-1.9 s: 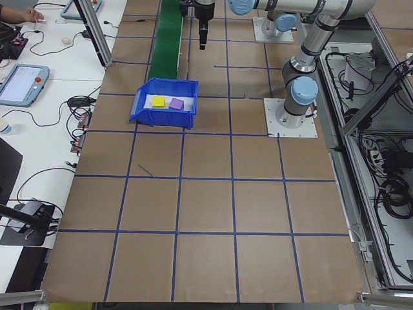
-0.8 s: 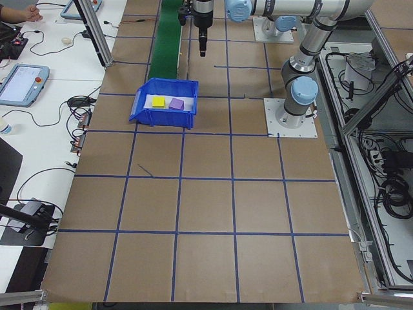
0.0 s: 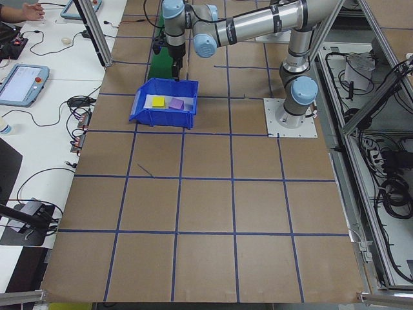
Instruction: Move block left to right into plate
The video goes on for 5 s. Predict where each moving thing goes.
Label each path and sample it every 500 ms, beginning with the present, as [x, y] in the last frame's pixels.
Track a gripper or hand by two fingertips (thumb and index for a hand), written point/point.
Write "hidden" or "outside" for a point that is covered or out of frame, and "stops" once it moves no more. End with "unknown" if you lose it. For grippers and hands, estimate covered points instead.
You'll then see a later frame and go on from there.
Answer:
purple block: [176, 104] [176, 104] [176, 104] [176, 104] [176, 104] [174, 92] [171, 78] [168, 64] stops
black two-finger gripper: [176, 81]/[177, 75] [173, 93]/[174, 87] [172, 103]/[174, 96] [172, 106]/[174, 100] [172, 109]/[174, 103] [170, 96]/[171, 91] [168, 82]/[169, 76] [166, 67]/[166, 61] [165, 64]/[166, 57] stops
human hand: [37, 5]/[44, 8] [29, 4]/[36, 7] [21, 23]/[20, 29] outside outside outside outside outside outside outside outside

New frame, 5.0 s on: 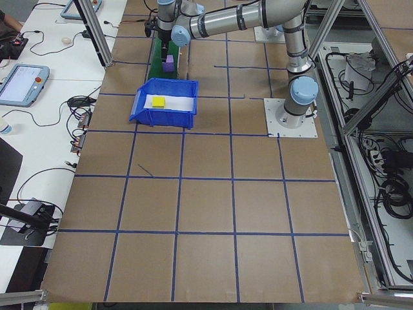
purple block: [168, 63] [168, 60] [168, 56] [169, 52] [169, 48] [170, 44] [171, 41] [171, 39] hidden hidden hidden
yellow block: [158, 102] [158, 102] [158, 102] [158, 101] [157, 101] [158, 94] [160, 73] [163, 60] [166, 61] stops
black two-finger gripper: [164, 63]/[165, 56] [160, 78]/[161, 71] [156, 92]/[156, 85] [157, 97]/[157, 90] [157, 101]/[158, 95] [159, 98]/[159, 92] [161, 77]/[162, 71] [164, 63]/[164, 58] [167, 64]/[167, 58] stops

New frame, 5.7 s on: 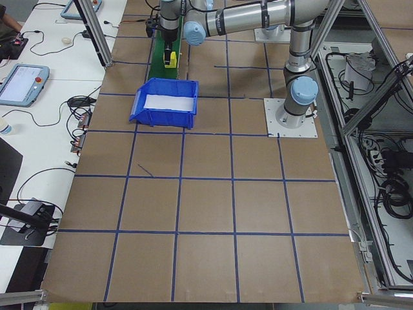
yellow block: [170, 59] [170, 56] [171, 52] [171, 48] [171, 45] [172, 41] [172, 38] [173, 34] [173, 31] [173, 27] [174, 24]
black two-finger gripper: [167, 65]/[168, 58] [180, 60]/[180, 53] [193, 54]/[193, 49] [199, 52]/[199, 47] [198, 53]/[198, 48] [197, 54]/[197, 49] stops

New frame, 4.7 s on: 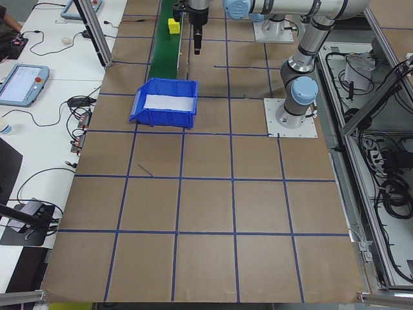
yellow block: [174, 26] [174, 23] [175, 20] [175, 16] [175, 13] [175, 9] [176, 6] hidden hidden hidden hidden

